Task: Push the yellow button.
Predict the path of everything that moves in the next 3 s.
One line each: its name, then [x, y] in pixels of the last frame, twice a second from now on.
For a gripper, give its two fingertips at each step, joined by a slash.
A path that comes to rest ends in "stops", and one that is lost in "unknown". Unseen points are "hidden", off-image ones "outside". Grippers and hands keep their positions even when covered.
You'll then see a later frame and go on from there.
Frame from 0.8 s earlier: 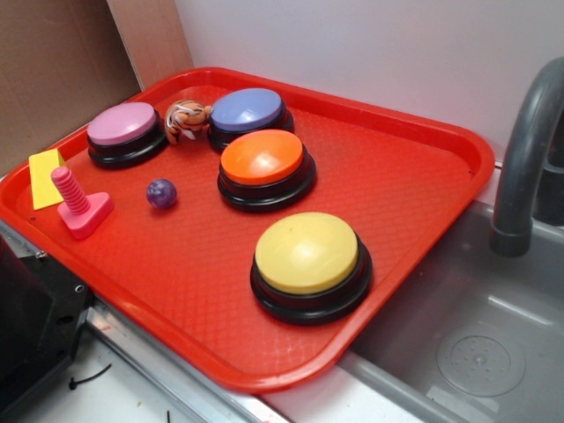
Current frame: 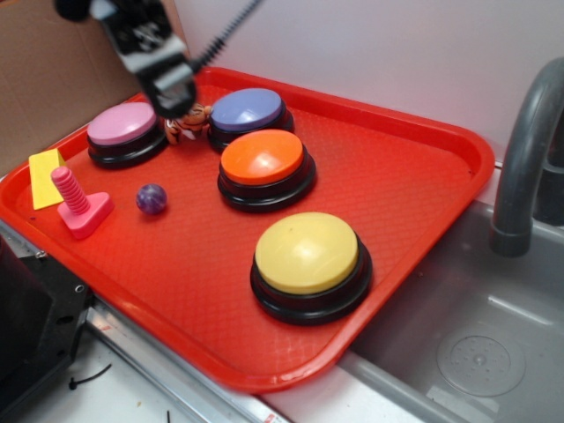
robot's right gripper: [159, 67]/[187, 109] [281, 172]/[283, 244] [316, 225]/[315, 294] [321, 232]/[323, 298] [288, 197]/[288, 259] [277, 171]/[278, 231] [253, 149]/[257, 209]

